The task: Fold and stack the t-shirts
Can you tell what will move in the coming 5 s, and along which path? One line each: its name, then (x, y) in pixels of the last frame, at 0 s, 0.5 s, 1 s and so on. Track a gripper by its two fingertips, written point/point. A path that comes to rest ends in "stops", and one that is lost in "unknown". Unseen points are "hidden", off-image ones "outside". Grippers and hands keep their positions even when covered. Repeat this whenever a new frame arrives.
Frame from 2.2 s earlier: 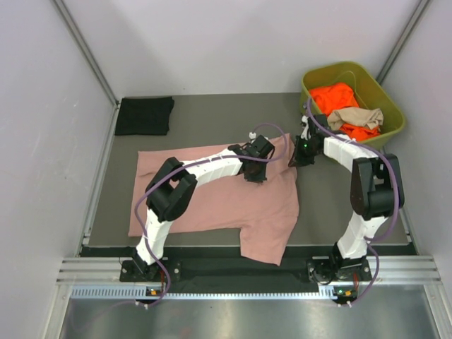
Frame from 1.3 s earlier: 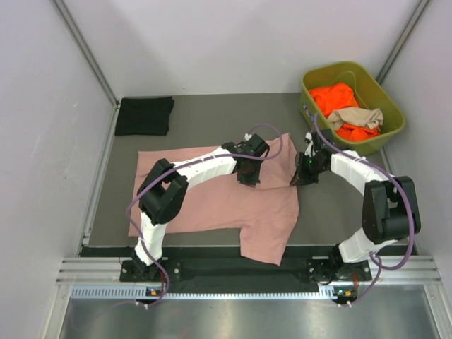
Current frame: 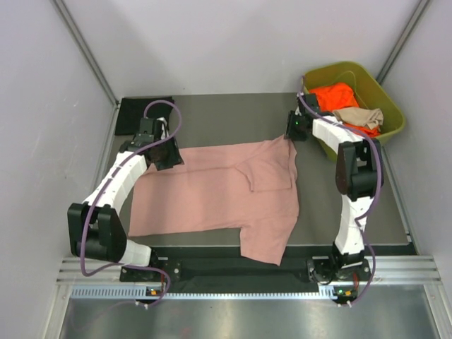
pink t-shirt: (222, 194) (226, 188) (233, 176) stops
robot's left gripper: (174, 166)/(183, 163) (168, 170)/(177, 167) (155, 173)/(165, 167) (174, 167)/(183, 162) (213, 169)/(223, 165) (217, 168)/(226, 165) (251, 166)/(260, 163) (259, 164)/(267, 161) (266, 164)/(267, 164) (263, 164)/(263, 164) (259, 168)/(259, 168)
robot's right gripper: (284, 138)/(291, 139) (288, 137)/(288, 137) (286, 107)/(287, 108) (288, 122)/(298, 122) (292, 148)/(297, 149) (295, 155)/(300, 156) (295, 157)/(299, 158) (295, 156)/(297, 156) (295, 156)/(295, 156) (297, 157)/(297, 157) (297, 167)/(297, 167)

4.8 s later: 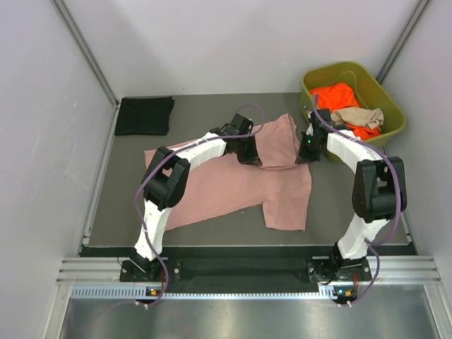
robot's left gripper: (261, 164)/(261, 164) (259, 171)/(259, 171) (258, 172)/(259, 171) (237, 164)/(246, 161) (183, 155)/(191, 151) (172, 163)/(179, 158) (167, 164)/(174, 159) (163, 161)/(171, 156) (150, 173)/(158, 167) (138, 179)/(147, 172) (145, 168)/(154, 161)
robot's right gripper: (297, 162)/(297, 162) (298, 168)/(298, 168) (297, 168)/(298, 168) (294, 151)/(302, 152) (284, 112)/(286, 113) (281, 116)/(281, 116) (293, 120)/(293, 120) (290, 110)/(291, 110) (272, 114)/(277, 115) (273, 117)/(278, 117) (276, 117)/(281, 117)

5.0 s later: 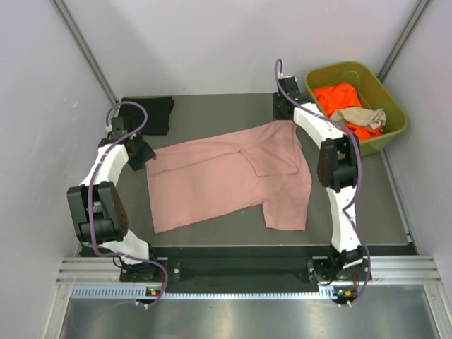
robot's left gripper: (146, 166)/(155, 159) (166, 169)/(174, 163) (159, 175)/(167, 169) (155, 172)/(164, 165) (185, 166)/(197, 160) (248, 172)/(258, 169) (255, 173)/(263, 171) (258, 176)/(263, 174) (263, 173)/(263, 173) (262, 173)/(262, 173) (258, 176)/(258, 176)
robot's right gripper: (276, 117)/(281, 117) (288, 130)/(293, 130) (291, 130)/(297, 130) (290, 121)/(298, 122) (293, 143)/(300, 144) (294, 168)/(301, 170) (293, 167)/(300, 169) (293, 167)/(300, 169) (293, 171)/(300, 172) (295, 173)/(295, 173) (295, 172)/(295, 172)

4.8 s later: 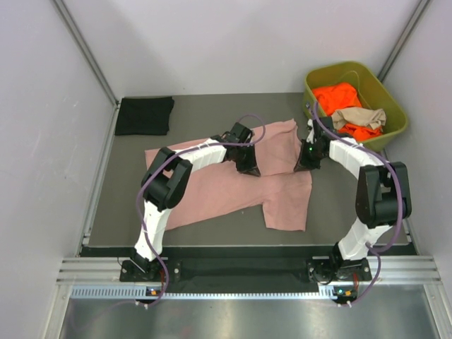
robot's left gripper: (260, 175)/(260, 175) (257, 174)/(257, 174) (249, 176)/(259, 174) (187, 150)/(196, 145) (165, 168)/(172, 163) (155, 180)/(163, 173) (151, 172)/(159, 163) (152, 175)/(159, 167) (153, 173)/(155, 170) (154, 171)/(154, 171) (154, 168)/(154, 168)
robot's right gripper: (295, 170)/(295, 170) (295, 181)/(295, 181) (295, 172)/(301, 173) (285, 131)/(292, 132) (286, 127)/(289, 127) (288, 126)/(291, 127) (288, 126)/(291, 127) (288, 126)/(290, 127) (286, 127)/(289, 127) (289, 120)/(294, 121) (293, 131)/(298, 132)

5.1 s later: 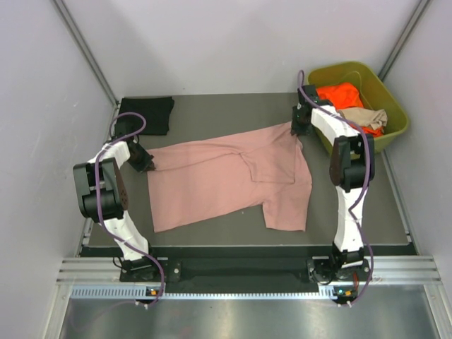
robot's left gripper: (154, 168)/(154, 168) (154, 168)/(154, 168) (154, 168)/(154, 168) (155, 168)/(155, 168) (153, 168)/(153, 168) (151, 170)/(151, 170) (151, 175)/(151, 175) (140, 179)/(151, 171) (152, 181)/(163, 172) (166, 206)/(177, 197) (165, 212)/(175, 203)
robot's right gripper: (293, 135)/(297, 135) (294, 139)/(298, 139) (293, 139)/(297, 140) (295, 142)/(295, 142) (297, 142)/(297, 142) (298, 142)/(298, 142) (299, 142)/(299, 142) (293, 136)/(300, 137) (289, 156)/(301, 155) (307, 212)/(312, 213) (300, 220)/(306, 222)

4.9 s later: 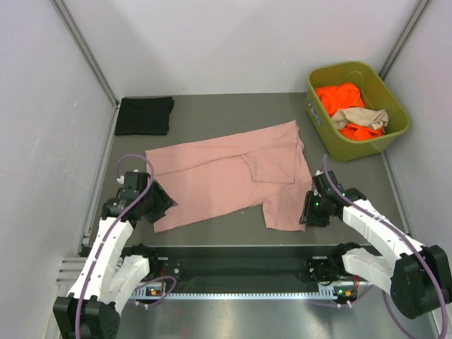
robot's left gripper: (165, 214)/(176, 204) (161, 203)/(173, 194) (159, 215)/(169, 205) (156, 233)/(164, 220) (158, 235)/(162, 228) (158, 230)/(158, 230) (157, 227)/(157, 227) (156, 224)/(156, 224) stops
robot's right gripper: (301, 222)/(308, 224) (300, 222)/(309, 224) (299, 206)/(301, 207) (297, 201)/(300, 202) (297, 212)/(305, 215) (304, 212)/(313, 216) (304, 210)/(307, 211) (292, 196)/(300, 198) (307, 201)/(313, 203) (304, 204)/(308, 206) (312, 203)/(312, 203)

